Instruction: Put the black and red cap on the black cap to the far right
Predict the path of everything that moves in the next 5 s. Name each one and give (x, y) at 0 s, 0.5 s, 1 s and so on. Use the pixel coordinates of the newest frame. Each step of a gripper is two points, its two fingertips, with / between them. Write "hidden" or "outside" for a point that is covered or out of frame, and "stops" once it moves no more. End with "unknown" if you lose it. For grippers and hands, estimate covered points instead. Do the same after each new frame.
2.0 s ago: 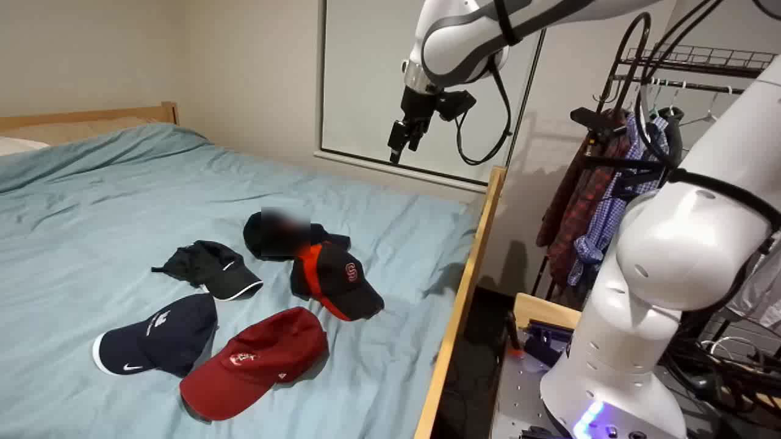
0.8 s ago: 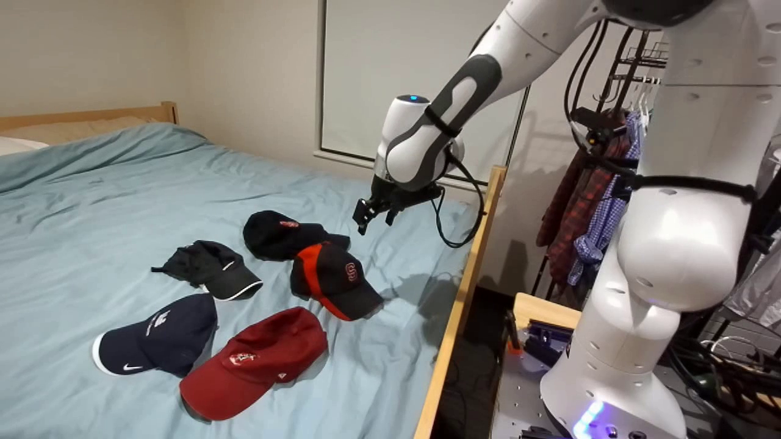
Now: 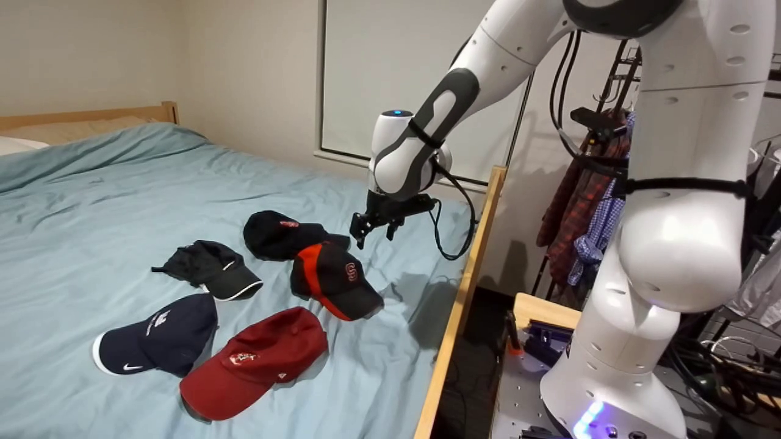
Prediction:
black and red cap: (334, 280) (329, 282) (310, 283) (306, 285) (309, 286) stops
clear plastic wrapper: (364, 301) (363, 304) (342, 306) (334, 306) (337, 308) stops
gripper: (388, 239)/(361, 247) (377, 263)/(346, 264) (343, 279)/(311, 272) (334, 277)/(301, 271) (334, 275)/(299, 269) (338, 305)/(301, 295) (344, 312)/(309, 300) (363, 317)/(334, 301) (369, 308)/(343, 290) (362, 308)/(339, 286) (360, 291)/(342, 270)

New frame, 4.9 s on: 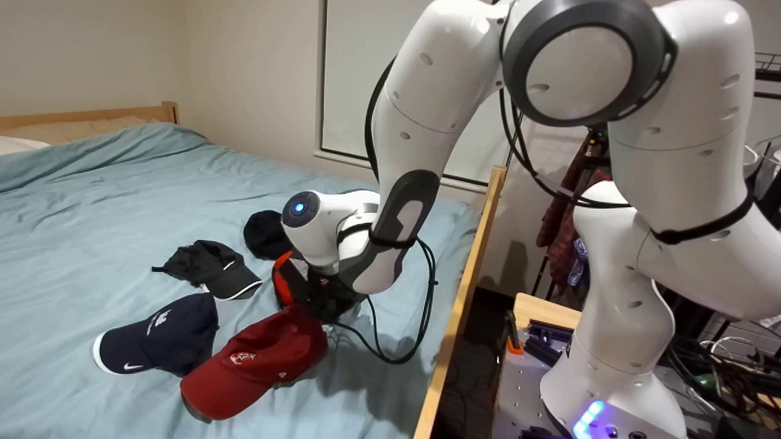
black and red cap: (314, 285) (314, 285) (314, 284) (314, 283) (315, 283) (315, 284) (315, 284) (312, 281) (307, 277) (302, 272) (300, 264)
clear plastic wrapper: (339, 312) (339, 312) (339, 312) hidden hidden hidden hidden hidden hidden hidden (325, 288)
gripper: (360, 296)/(341, 274) (354, 275)/(343, 263) (341, 304)/(319, 281) (356, 325)/(330, 302) (366, 304)/(340, 285) (362, 302)/(335, 284) (364, 308)/(337, 291) (357, 300)/(331, 283) (350, 286)/(337, 276) (343, 264)/(339, 261) (337, 243)/(336, 241)

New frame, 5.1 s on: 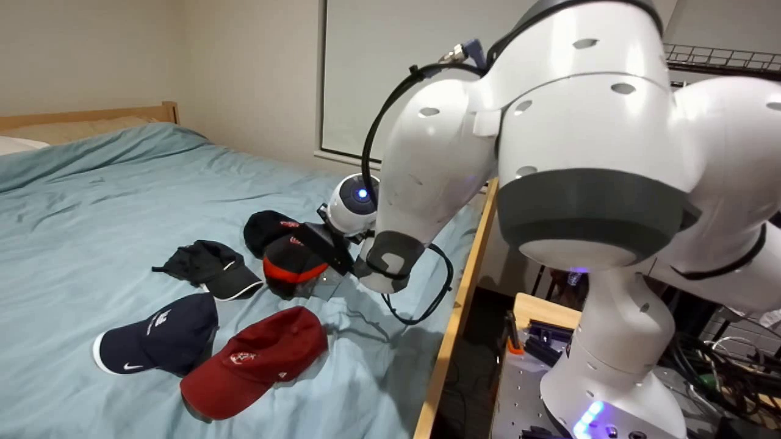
black and red cap: (301, 261) (313, 221) (310, 187) (292, 173) (271, 168) (251, 164) (236, 162) (256, 182) (272, 200) (268, 208) (284, 219)
clear plastic wrapper: (325, 283) (340, 254) (344, 245) (333, 262) stops
gripper: (338, 231)/(336, 230) (333, 175)/(331, 174) (322, 140)/(320, 140) (303, 124)/(301, 124) (267, 128)/(265, 127) (263, 127)/(261, 126) (262, 111)/(260, 110) (298, 145)/(296, 145) (288, 150)/(286, 150) (296, 159)/(295, 158) (325, 162)/(319, 158)

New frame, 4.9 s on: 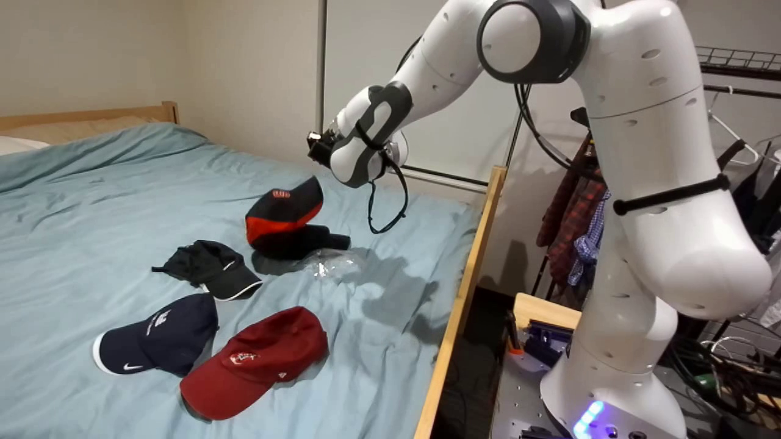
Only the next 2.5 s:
black and red cap: (283, 216) (288, 242) stops
gripper: (319, 161)/(315, 159) (356, 153)/(339, 143) (346, 148)/(317, 135) (317, 178)/(280, 171) (311, 229)/(269, 231) (324, 235)/(288, 247)

